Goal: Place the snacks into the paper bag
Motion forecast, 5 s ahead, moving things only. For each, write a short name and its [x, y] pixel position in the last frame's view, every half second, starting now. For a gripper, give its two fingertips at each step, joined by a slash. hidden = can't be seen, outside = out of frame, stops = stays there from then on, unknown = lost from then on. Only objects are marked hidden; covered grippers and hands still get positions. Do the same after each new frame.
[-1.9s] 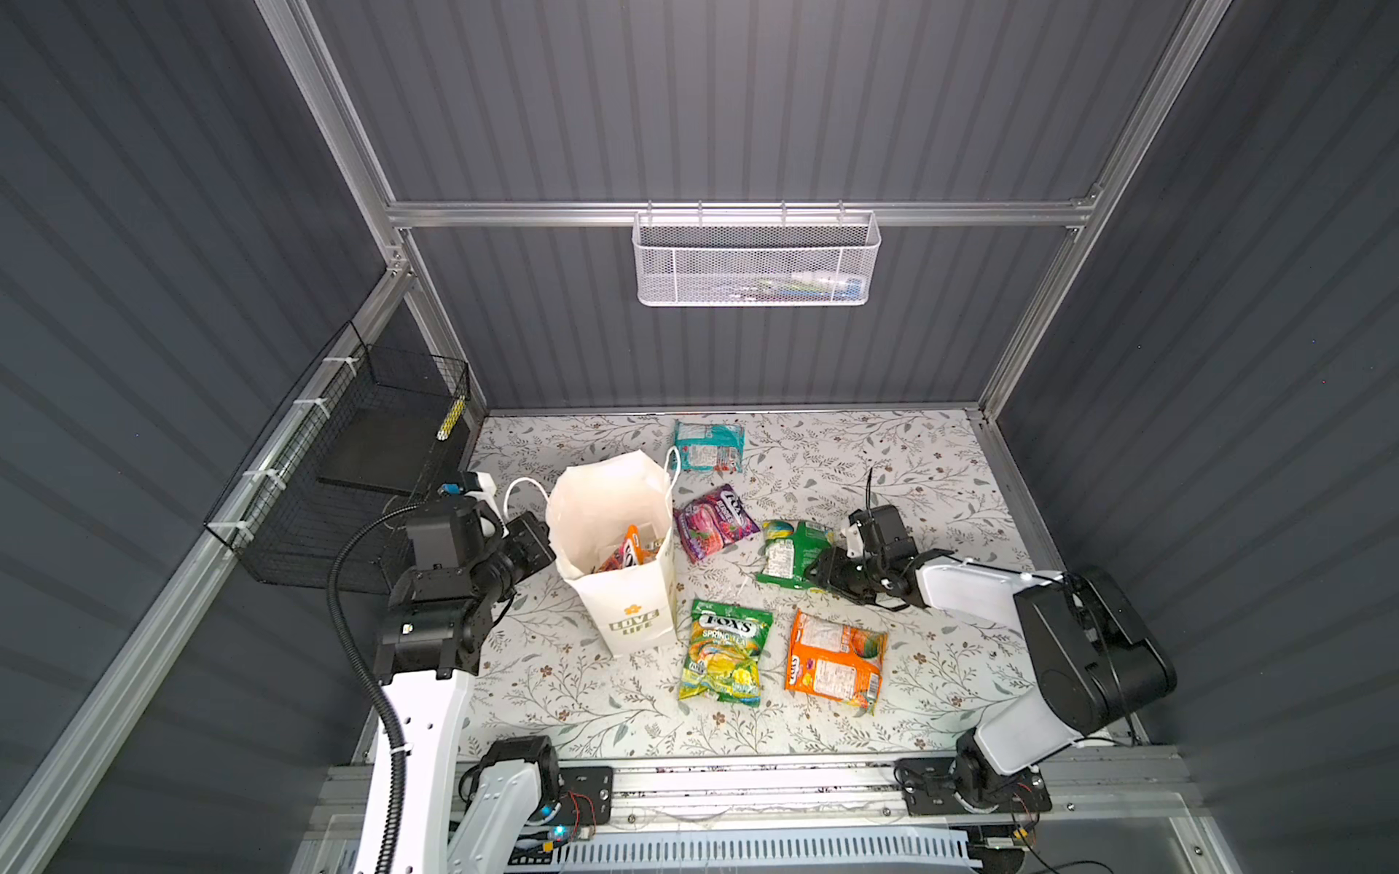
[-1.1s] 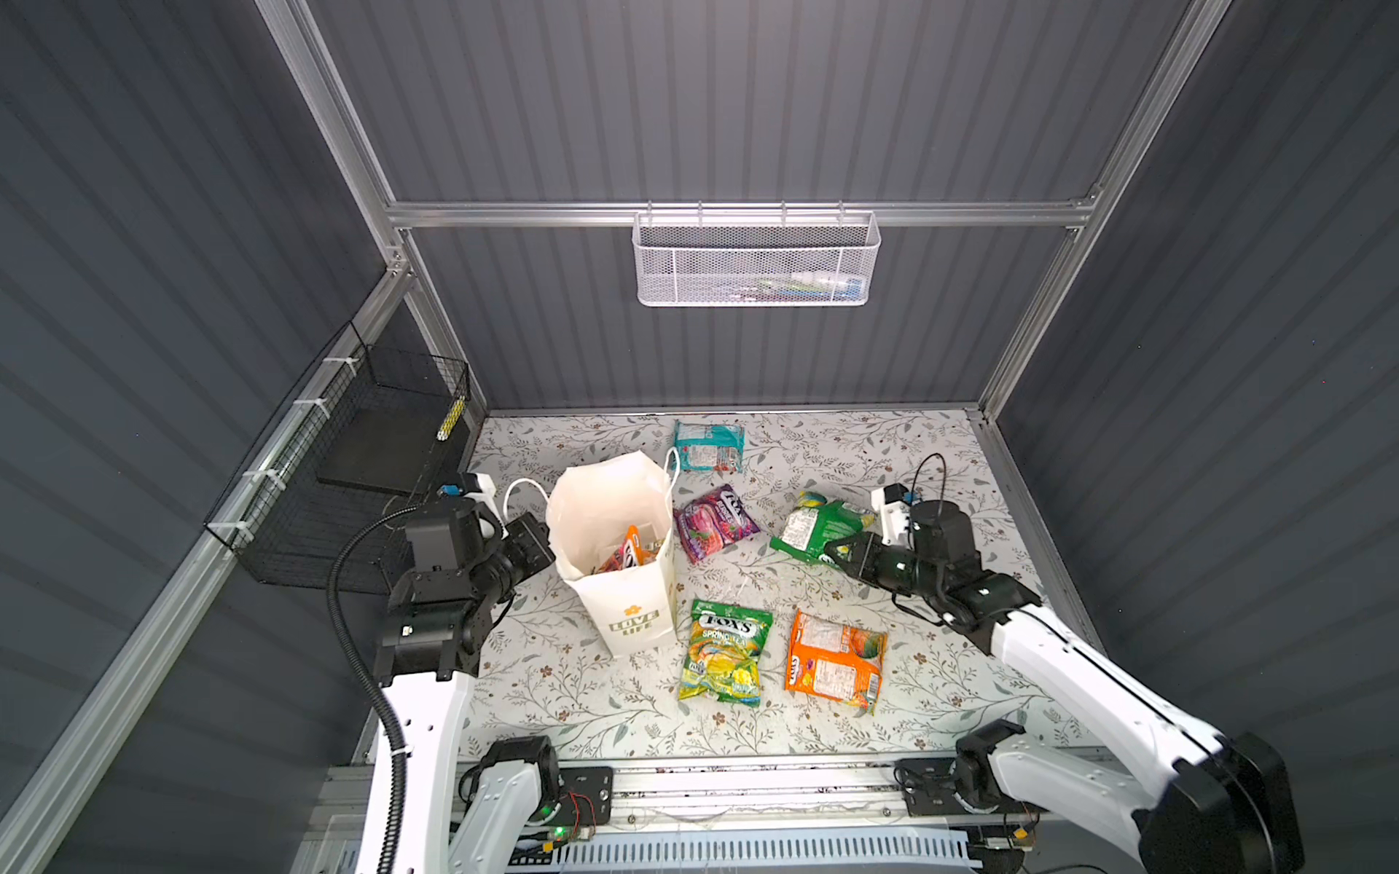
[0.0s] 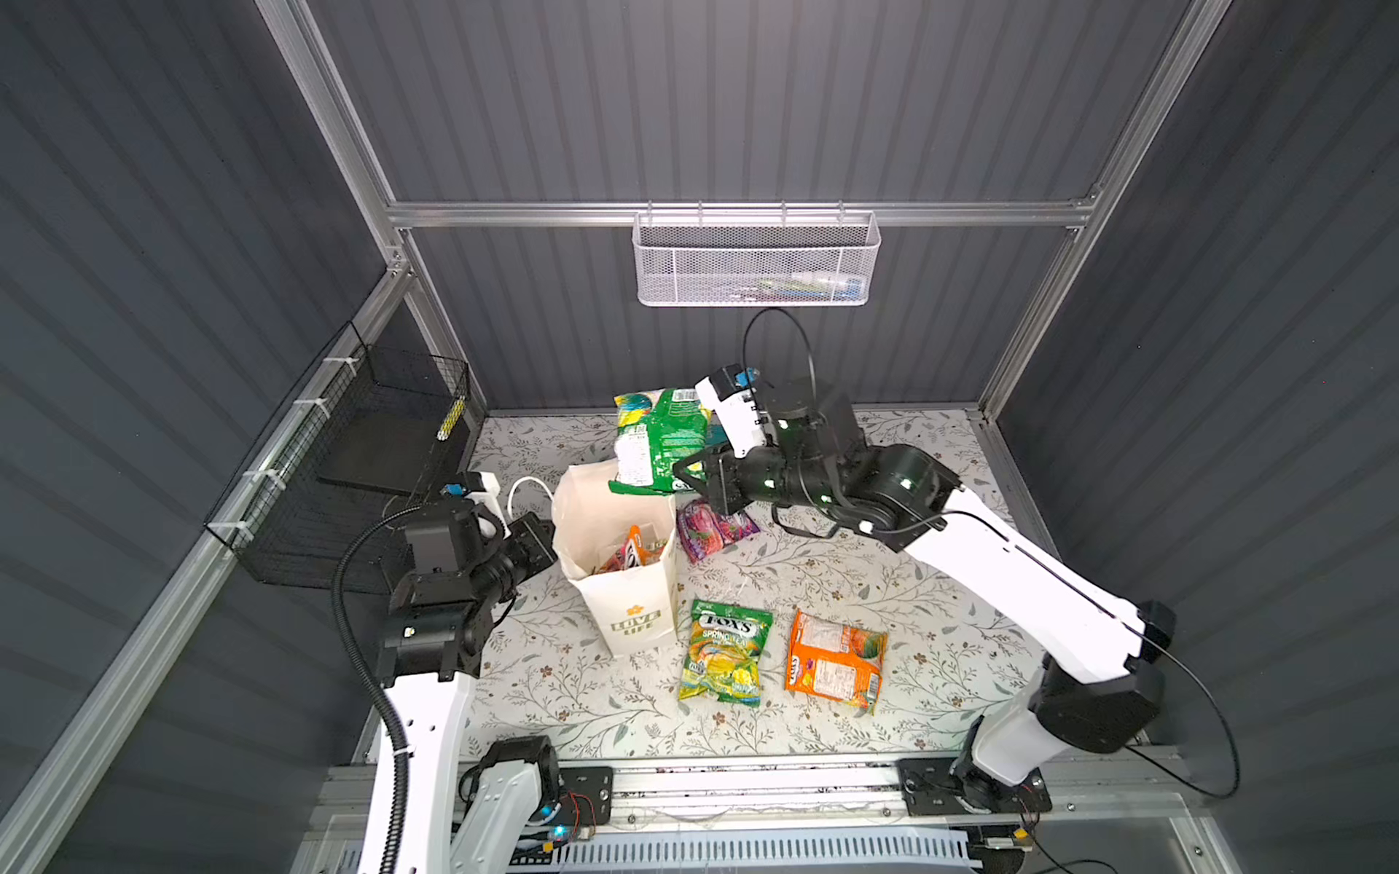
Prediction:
green snack packet: [660, 441] [626, 484] [612, 523] [608, 529] [611, 536] [616, 550] stops
robot's right gripper: [676, 466]/[681, 464] [637, 515]/[642, 511] [627, 537]/[632, 533] [625, 541]/[631, 537] [616, 538]/[635, 522] [670, 515]/[711, 481] [813, 562]/[866, 544] [843, 637]/[891, 649] [837, 647]/[882, 667] [815, 638]/[859, 657] [809, 635]/[844, 649]

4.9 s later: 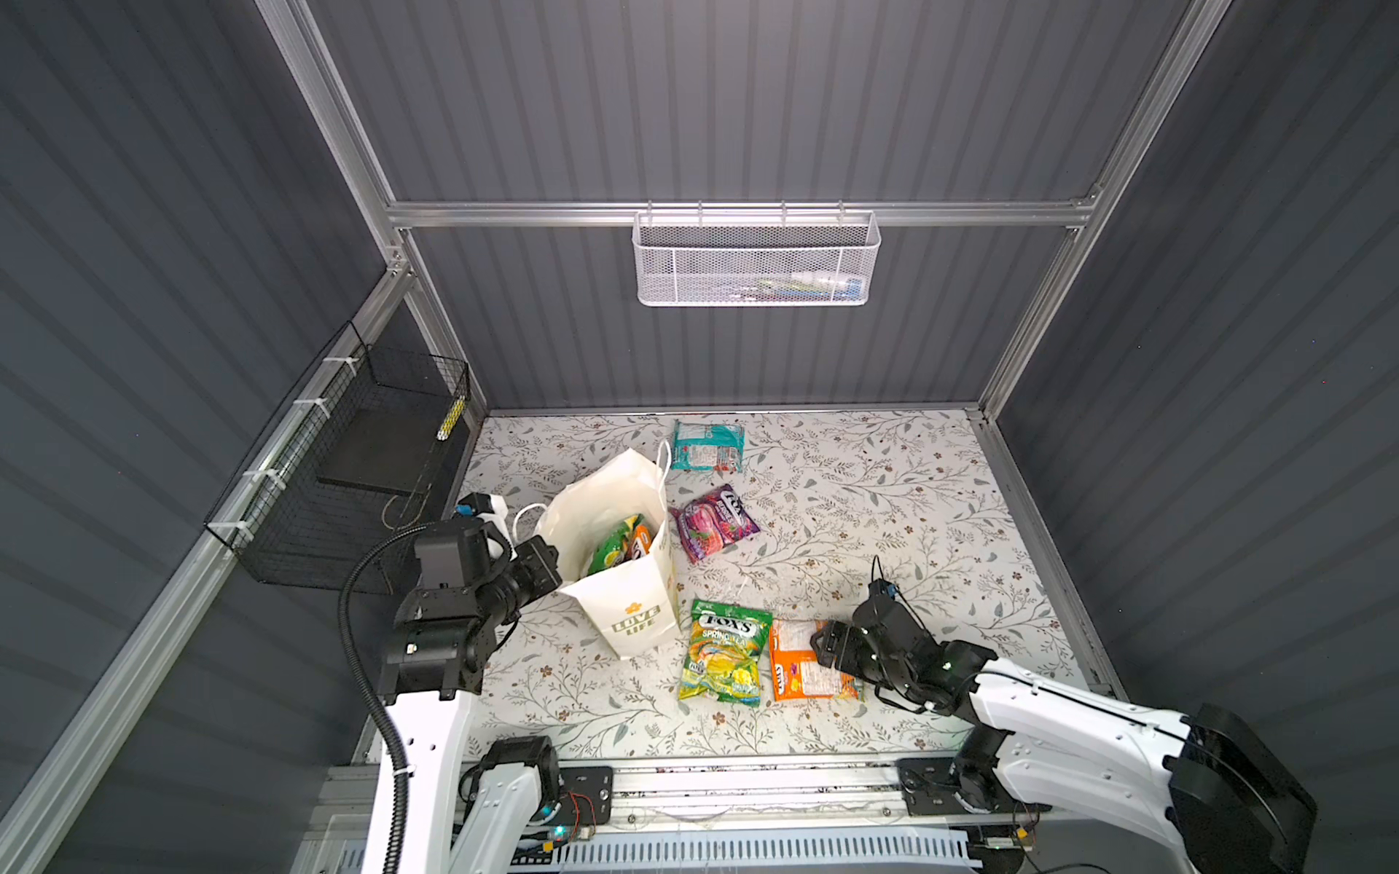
orange snack packet: [813, 660] [802, 653] [818, 652] [832, 582] [741, 465] [610, 459] [597, 516] [602, 534] [607, 551] [606, 555] [616, 541]
robot's right gripper: [809, 636]/[847, 651] [820, 643]/[831, 647] [833, 644]/[838, 645] [853, 575]/[858, 575] [771, 454]/[776, 453] [632, 443]/[638, 441] [611, 496]/[617, 494] [615, 516]/[620, 513] [594, 500]/[623, 484] [635, 459]/[684, 435] [636, 468]/[636, 468]

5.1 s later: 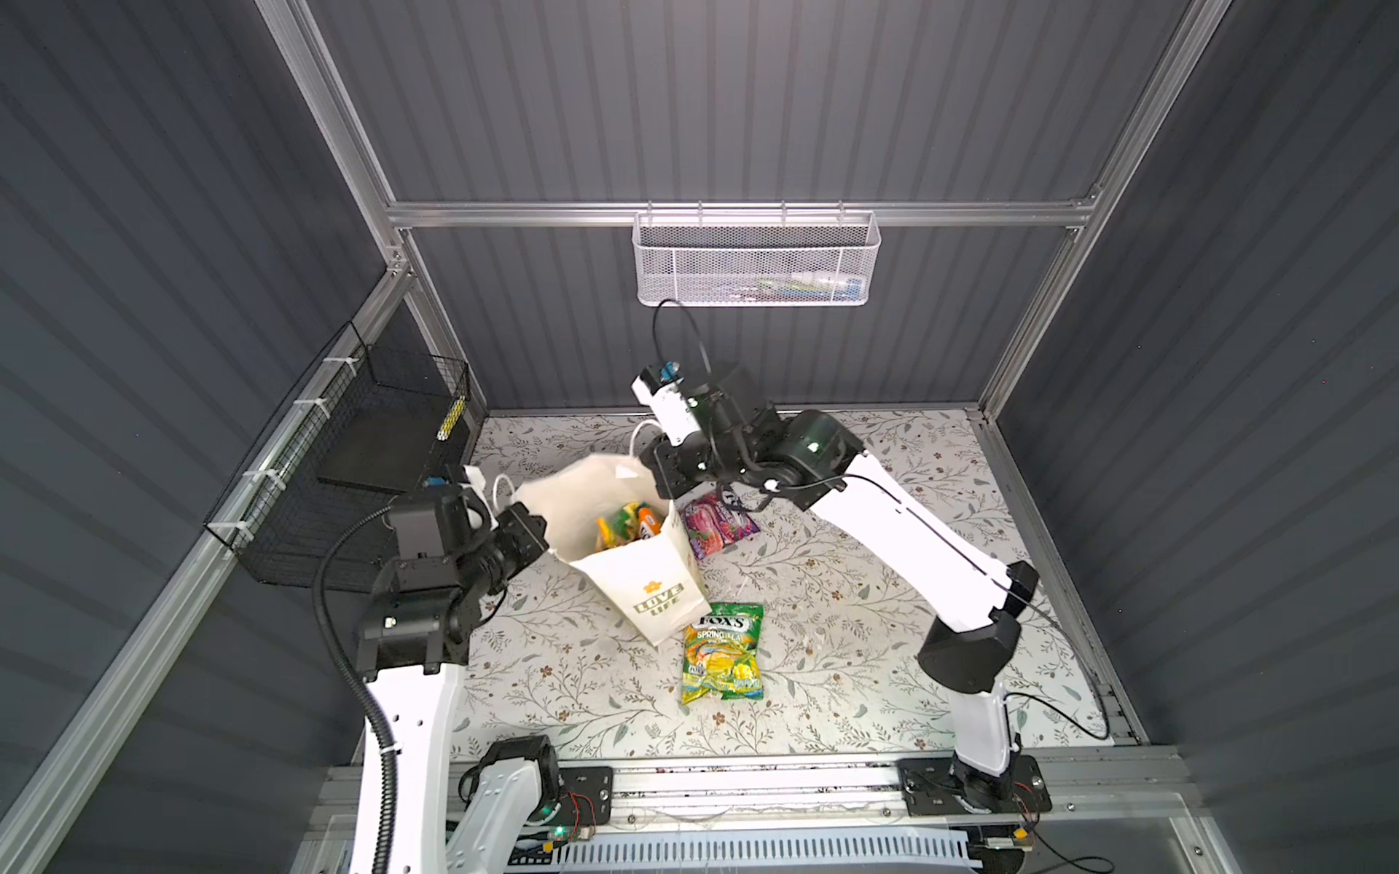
green snack packet: [625, 529] hidden hidden hidden [829, 559] stops
orange snack packet: [619, 538] hidden hidden hidden [836, 568] stops
white paper bag: [623, 544] [717, 509] [762, 531] [806, 553] [844, 570] stops
robot's left gripper: [543, 518]/[544, 518] [608, 435]/[608, 435] [775, 483]/[775, 483] [804, 486]/[805, 486] [776, 493]/[822, 496] [754, 476]/[817, 488] [677, 536]/[736, 553] [656, 638]/[712, 645] [680, 655]/[719, 657] [696, 659]/[718, 659] [700, 654]/[705, 653]
robot's right gripper: [642, 455]/[642, 454] [820, 413]/[820, 413] [892, 462]/[892, 462] [890, 481]/[891, 481] [911, 512]/[911, 512] [958, 504]/[959, 504] [956, 513]/[956, 513] [948, 513]/[948, 513] [940, 514]/[941, 514] [935, 515]/[935, 515] [929, 517]/[930, 517]

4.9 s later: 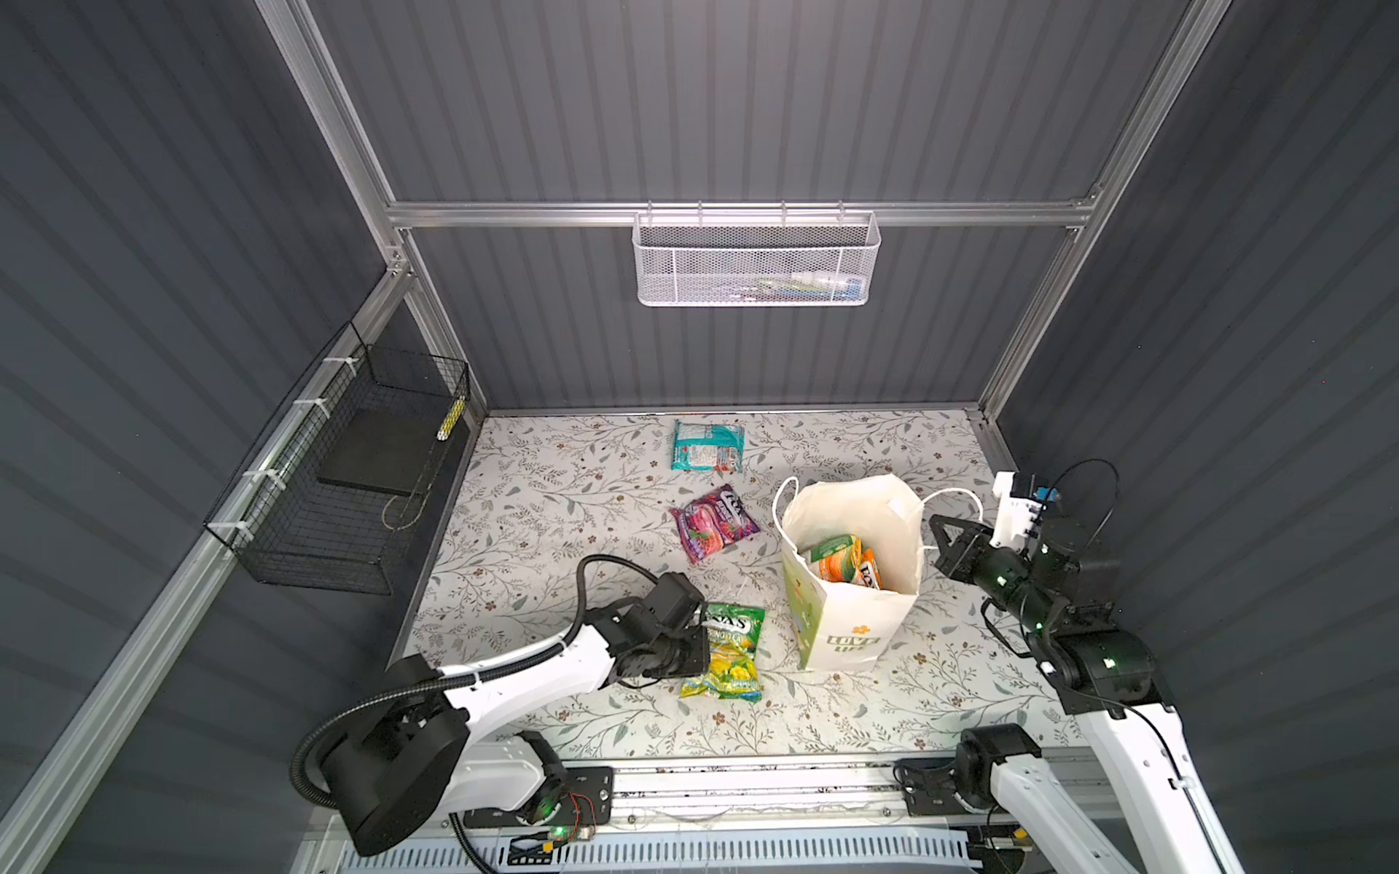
green and yellow Fox's packet: [724, 651] [706, 616] [678, 569] [713, 544] [790, 533] [868, 522] [877, 535] [866, 542] [851, 543] [837, 544] [834, 545]
robot's left gripper: [704, 655]/[710, 654] [686, 625]/[693, 624] [658, 592]/[664, 590] [630, 551]/[636, 549] [709, 450]/[716, 450] [844, 497]/[851, 500] [834, 536]/[841, 540] [844, 550]/[851, 554] [833, 536]/[875, 558] [799, 500]/[860, 529] [696, 502]/[759, 511]

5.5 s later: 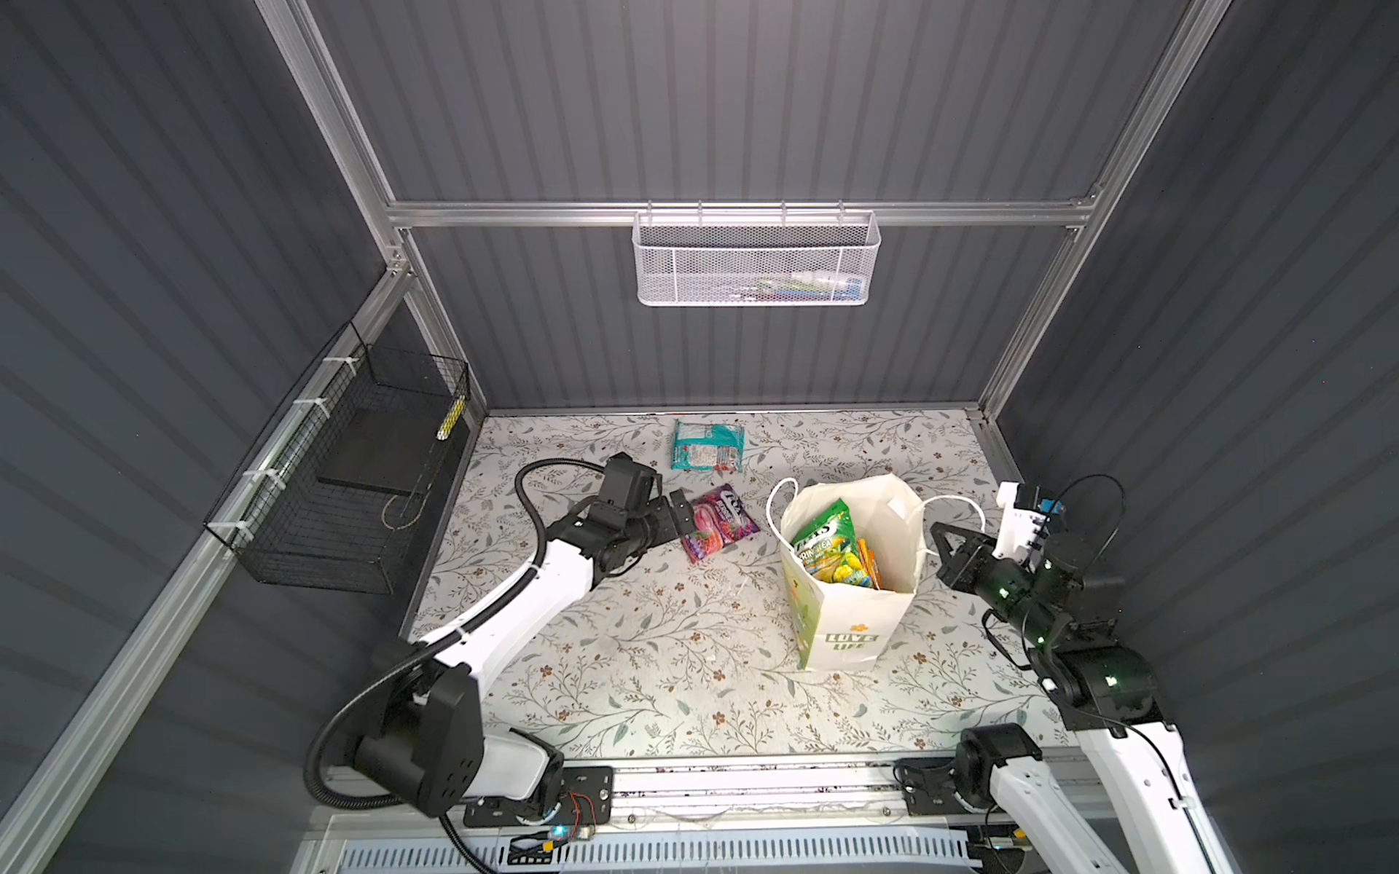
purple snack packet: [715, 522] [715, 522] [715, 522] [726, 520] [717, 520] [662, 516] [648, 486] [707, 487] [782, 498] [857, 509] [861, 522]
robot's left gripper: [646, 526]/[693, 508] [659, 535]/[699, 516] [676, 527]/[706, 513] [694, 521]/[700, 517] [693, 514]/[693, 514] [656, 508]/[657, 508] [644, 484]/[644, 484] [686, 421]/[687, 421] [846, 426]/[846, 426] [868, 494]/[868, 494] [874, 519]/[874, 519]

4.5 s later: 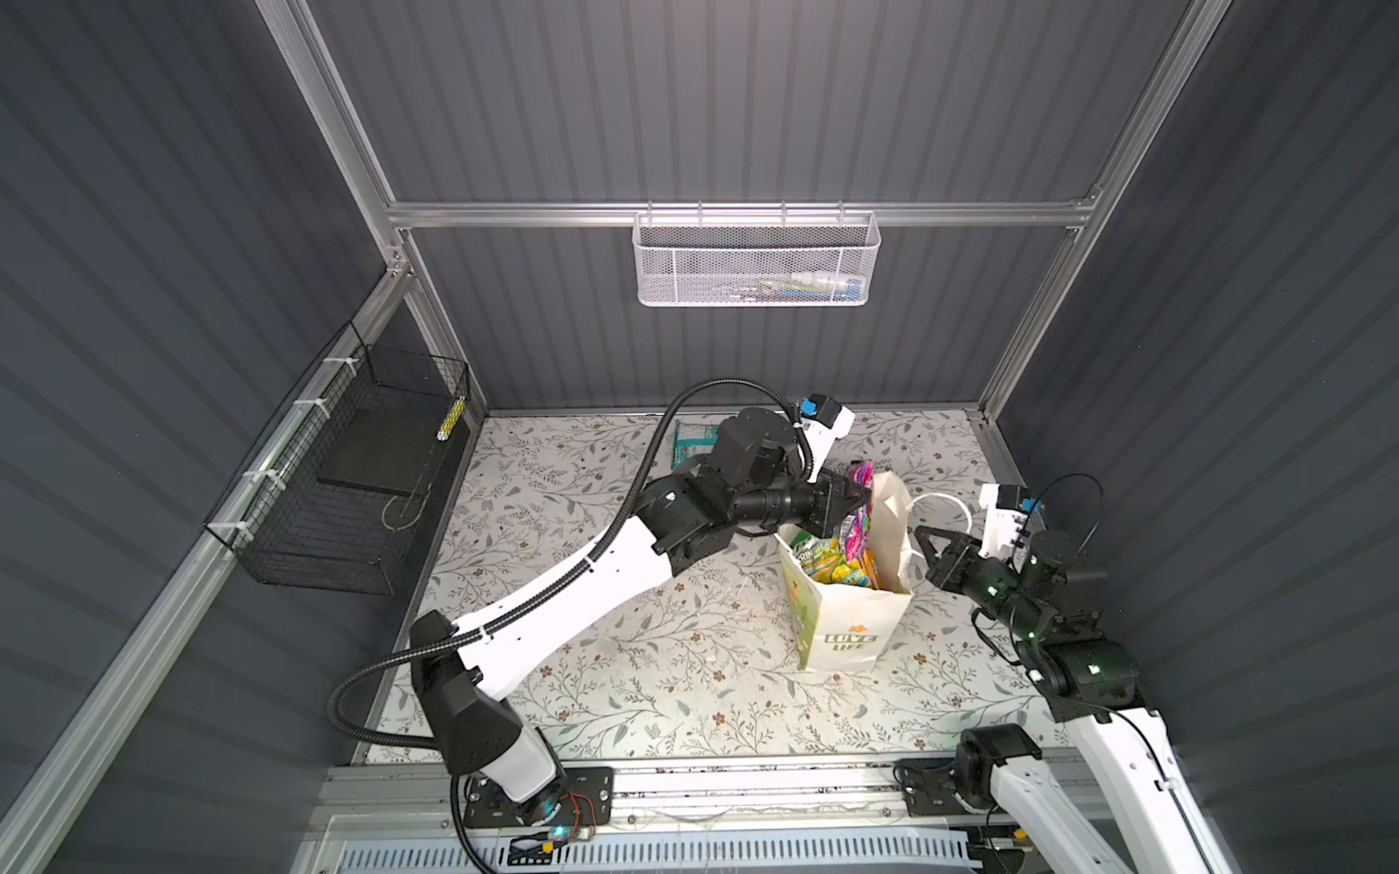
purple snack packet: [857, 509] [861, 522] [864, 535] [868, 548] [871, 546] stops
robot's left gripper: [868, 494]/[868, 494] [874, 519]/[874, 519] [858, 515]/[858, 515] [819, 502]/[852, 516] [824, 496]/[878, 520] [797, 480]/[852, 506] [651, 489]/[711, 482] [635, 481]/[682, 463] [636, 446]/[672, 428] [650, 444]/[681, 429] [671, 448]/[691, 437]

